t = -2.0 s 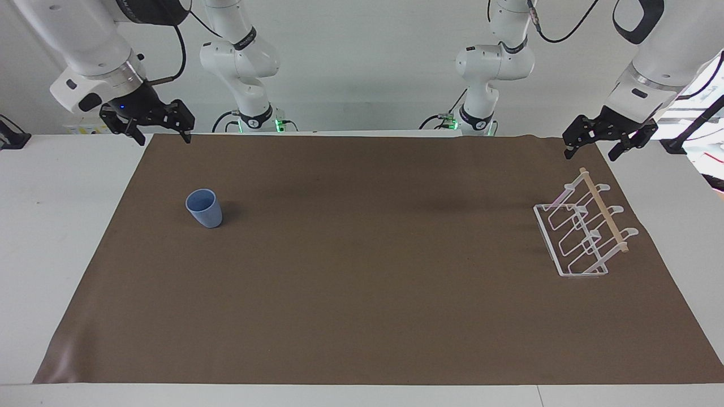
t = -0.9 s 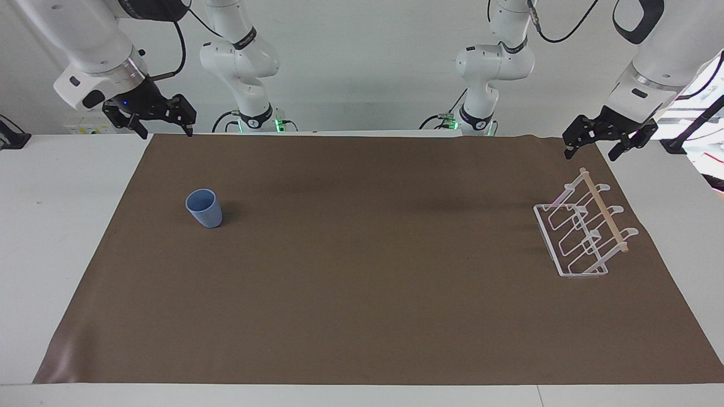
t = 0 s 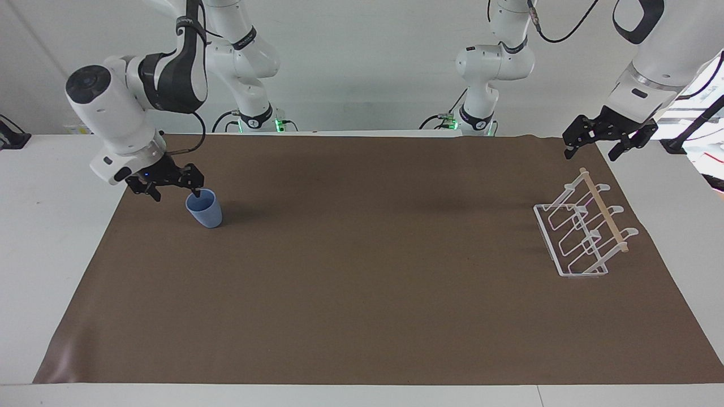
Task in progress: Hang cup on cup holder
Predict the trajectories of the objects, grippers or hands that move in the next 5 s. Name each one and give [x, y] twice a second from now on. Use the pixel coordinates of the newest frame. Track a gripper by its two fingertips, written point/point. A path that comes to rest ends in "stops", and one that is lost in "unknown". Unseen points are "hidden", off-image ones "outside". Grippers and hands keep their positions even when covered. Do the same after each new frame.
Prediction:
blue cup: [205, 208] [205, 208] [205, 208] [205, 208] [205, 206] [208, 199] [277, 170] [360, 154] [415, 144] [424, 141] [422, 143]
robot's left gripper: [570, 155]/[612, 156] [570, 155]/[612, 156] [570, 155]/[612, 156] [570, 155]/[612, 156] [570, 155]/[612, 156] [569, 154]/[611, 156] [540, 156]/[573, 143] [488, 153]/[496, 125] [436, 140]/[439, 112] [420, 152]/[424, 124] [417, 155]/[420, 133]
robot's right gripper: [167, 198]/[202, 194] [170, 211]/[202, 204] [175, 211]/[206, 203] [180, 209]/[207, 201] [192, 206]/[199, 204] [198, 200]/[199, 199] [269, 174]/[270, 173] [347, 156]/[348, 155] [405, 144]/[406, 143] stops

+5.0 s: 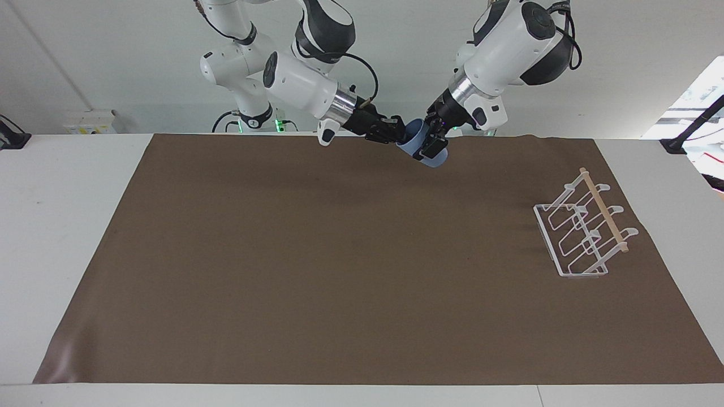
blue cup: [422, 142] [424, 143] [472, 160] [562, 190] [592, 206] [601, 214] [607, 218] [593, 231] [579, 243] stops
robot's left gripper: [417, 155]/[420, 133] [417, 155]/[422, 133] [469, 174]/[473, 152] [556, 205]/[562, 179] [591, 223]/[590, 193] [608, 230]/[601, 201] [616, 233]/[607, 205] [604, 248]/[596, 216] [602, 236]/[593, 202] [609, 195]/[616, 159] [572, 180]/[598, 157]
robot's right gripper: [409, 142]/[410, 142] [409, 142]/[413, 141] [382, 155]/[401, 149] [312, 191]/[333, 189] [209, 194]/[240, 192] [167, 165]/[205, 165] [166, 143]/[208, 143] [171, 146]/[210, 143] [169, 146]/[209, 143] [169, 146]/[209, 143] [157, 146]/[196, 143]

